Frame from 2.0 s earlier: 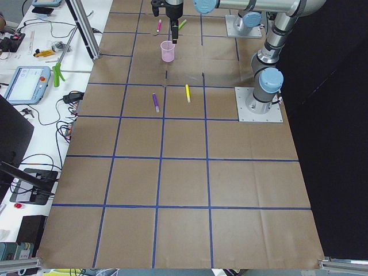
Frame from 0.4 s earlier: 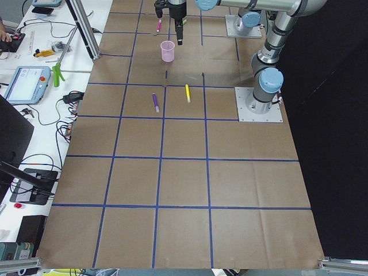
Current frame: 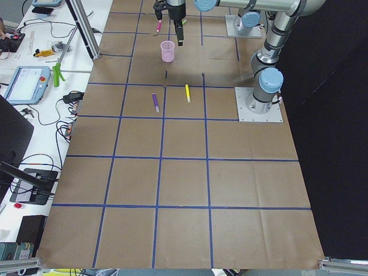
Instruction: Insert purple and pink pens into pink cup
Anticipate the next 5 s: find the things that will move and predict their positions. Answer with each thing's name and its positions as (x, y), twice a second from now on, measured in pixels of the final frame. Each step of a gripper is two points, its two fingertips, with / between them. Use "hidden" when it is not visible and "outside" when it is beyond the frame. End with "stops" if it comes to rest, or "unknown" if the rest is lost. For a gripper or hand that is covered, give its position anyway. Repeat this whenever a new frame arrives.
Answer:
robot's left gripper: (181, 46)/(179, 35) (176, 49)/(170, 39) (170, 53)/(156, 46) (170, 57)/(154, 54) (169, 62)/(153, 64) (164, 75)/(148, 78) (164, 83)/(149, 86) (161, 94)/(146, 96) (159, 97)/(144, 100) (160, 97)/(145, 99) (162, 98)/(147, 100)
robot's right gripper: (177, 1)/outside (176, 13)/(167, 7) (172, 19)/(161, 16) (168, 25)/(157, 23) (166, 31)/(154, 29) (164, 32)/(153, 30) (163, 32)/(155, 30) (163, 31)/(155, 30) (163, 32)/(156, 30) (161, 32)/(158, 31) (159, 29)/(157, 28)

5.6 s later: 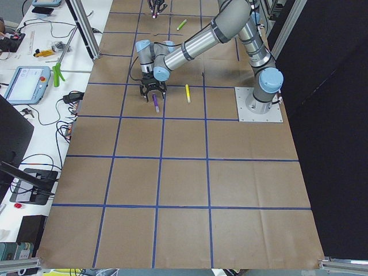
purple pen: (156, 102) (156, 102) (156, 102) (155, 101) (155, 97) (157, 83) (159, 70) (160, 61) (159, 55) stops
pink pen: (155, 12) (155, 14) (155, 17) (158, 26) hidden hidden hidden hidden (167, 51) stops
robot's left gripper: (163, 99)/(149, 101) (161, 100)/(152, 102) (159, 101)/(154, 102) (158, 101)/(155, 102) (157, 96)/(154, 96) (159, 84)/(156, 84) (162, 66)/(159, 65) (162, 56)/(159, 55) (161, 51)/(158, 50) stops
robot's right gripper: (157, 19)/(154, 19) (156, 14)/(153, 13) (156, 16)/(153, 15) (161, 31)/(158, 30) (163, 38)/(161, 37) (167, 40)/(164, 39) (170, 43)/(167, 43) (169, 43)/(166, 42) (171, 44)/(164, 42) (170, 40)/(158, 37) (167, 20)/(157, 15)

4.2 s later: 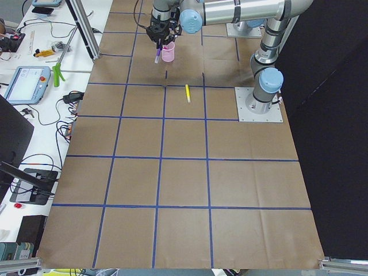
purple pen: (159, 53) (159, 53) (159, 53) (159, 49) (158, 42) (157, 32) (161, 34) (164, 37) (166, 41) (167, 44) (167, 46)
robot's left gripper: (161, 50)/(158, 49) (162, 50)/(159, 49) (162, 49)/(159, 49) (161, 44)/(158, 44) (159, 33)/(156, 33) (158, 26)/(155, 26) (161, 26)/(158, 26) (167, 34)/(164, 35) (171, 38)/(168, 38) (172, 40)/(167, 40) (174, 39)/(161, 40)
robot's right gripper: (172, 43)/(162, 40) (168, 34)/(156, 31) (168, 10)/(160, 4) outside outside outside outside outside outside outside outside

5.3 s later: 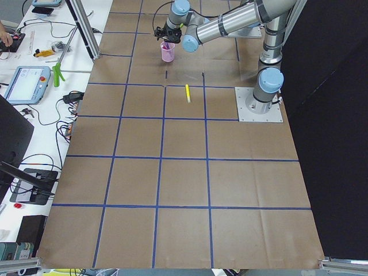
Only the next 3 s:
robot's left gripper: (173, 42)/(159, 40) (178, 48)/(164, 41) (175, 50)/(165, 39) (173, 51)/(169, 41) (178, 50)/(177, 40) (181, 48)/(181, 36) (181, 46)/(180, 34)

